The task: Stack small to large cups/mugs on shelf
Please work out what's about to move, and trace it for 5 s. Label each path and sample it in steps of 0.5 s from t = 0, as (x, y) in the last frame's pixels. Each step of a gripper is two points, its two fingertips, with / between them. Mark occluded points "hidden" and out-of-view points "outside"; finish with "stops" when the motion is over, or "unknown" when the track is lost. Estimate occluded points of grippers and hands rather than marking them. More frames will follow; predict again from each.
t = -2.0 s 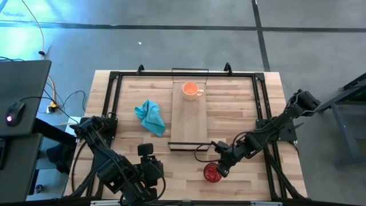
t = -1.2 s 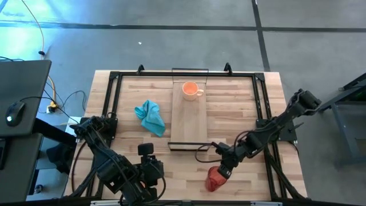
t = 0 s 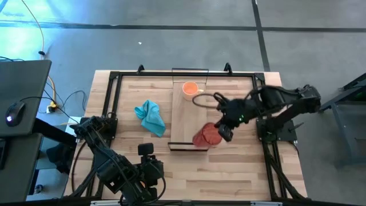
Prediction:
red translucent cup: (207, 136) (204, 110) (197, 108) (194, 104) (193, 105) (192, 106) (192, 107) (192, 107) (192, 109) stops
robot's left gripper: (163, 164)/(163, 172) (163, 163)/(164, 171) (167, 156)/(168, 163) (168, 153)/(169, 161) (167, 152)/(169, 159) (167, 151)/(168, 159) (167, 151)/(168, 159) (166, 152)/(168, 160) (166, 152)/(168, 160) (165, 154)/(167, 162) (165, 155)/(167, 163)
robot's right gripper: (216, 125)/(216, 125) (213, 103)/(213, 103) (204, 100)/(204, 100) (200, 96)/(200, 96) (197, 97)/(197, 97) (197, 98)/(197, 98) (197, 98)/(197, 98) (196, 100)/(196, 100) (196, 101)/(196, 101) stops

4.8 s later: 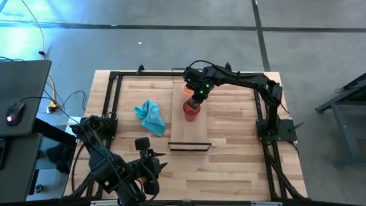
robot's left gripper: (165, 154)/(167, 162) (165, 155)/(166, 163) (164, 156)/(166, 164) (165, 155)/(166, 163) (161, 163)/(162, 171) (156, 165)/(156, 173) (140, 159)/(140, 166) (142, 166)/(142, 173) (144, 166)/(145, 173) (144, 167)/(146, 173) (145, 170)/(145, 170)
robot's right gripper: (196, 103)/(196, 103) (195, 104)/(196, 103) (194, 105)/(196, 103) (191, 101)/(193, 98) (196, 106)/(197, 103) (202, 119)/(199, 115) (220, 123)/(215, 117) (256, 128)/(249, 121) (263, 121)/(256, 113) (267, 114)/(262, 106) (266, 114)/(261, 107)

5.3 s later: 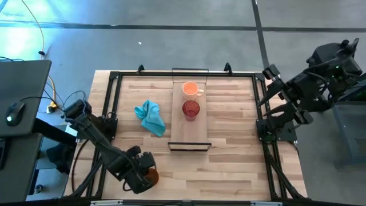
amber translucent cup: (149, 177) (162, 164) (173, 145) (183, 123) (187, 121) (188, 124) (188, 125) (189, 126) (189, 128) (190, 130) (191, 133)
robot's left gripper: (149, 169)/(149, 169) (160, 155)/(160, 155) (172, 139)/(172, 139) (178, 114)/(178, 114) (183, 113)/(183, 113) (184, 117)/(184, 117) (184, 118)/(184, 118) (185, 119)/(185, 119) (186, 121)/(186, 121) (187, 123)/(187, 123) (187, 126)/(187, 126)
robot's right gripper: (266, 115)/(261, 107) (266, 117)/(260, 109) (276, 112)/(271, 104) (287, 103)/(282, 95) (292, 100)/(287, 92) stops

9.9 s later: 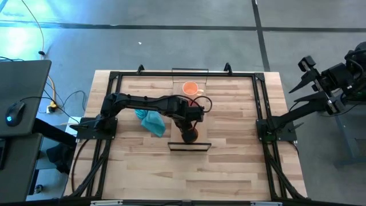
robot's left gripper: (187, 127)/(187, 128) (189, 128)/(189, 129) (188, 126)/(190, 130) (188, 125)/(190, 130) (187, 123)/(190, 128) (186, 116)/(188, 121) (171, 85)/(172, 92) (138, 69)/(138, 77) (123, 72)/(123, 80) (119, 84)/(118, 90) (124, 91)/(123, 97)
robot's right gripper: (293, 101)/(288, 94) (293, 101)/(288, 94) (293, 102)/(288, 94) (293, 102)/(288, 94) (293, 102)/(288, 94) (293, 102)/(289, 94) (299, 87)/(296, 79) (288, 85)/(286, 77) (279, 90)/(277, 83) (264, 96)/(263, 89) (250, 105)/(249, 100)

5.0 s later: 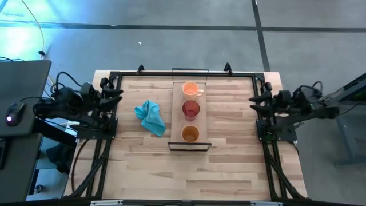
robot's left gripper: (124, 91)/(123, 97) (129, 98)/(127, 103) (125, 96)/(124, 101) (131, 103)/(130, 108) (141, 114)/(140, 119) (141, 114)/(140, 119) (141, 113)/(141, 119) (141, 109)/(141, 114) (144, 114)/(144, 119) stops
robot's right gripper: (250, 105)/(249, 100) (243, 112)/(241, 107) (240, 103)/(241, 99) (237, 108)/(237, 105) (233, 112)/(233, 109) (231, 112)/(231, 109) (230, 112)/(230, 109) (229, 112)/(230, 109) (227, 114)/(227, 111) (226, 121)/(226, 119) (226, 121)/(226, 119)

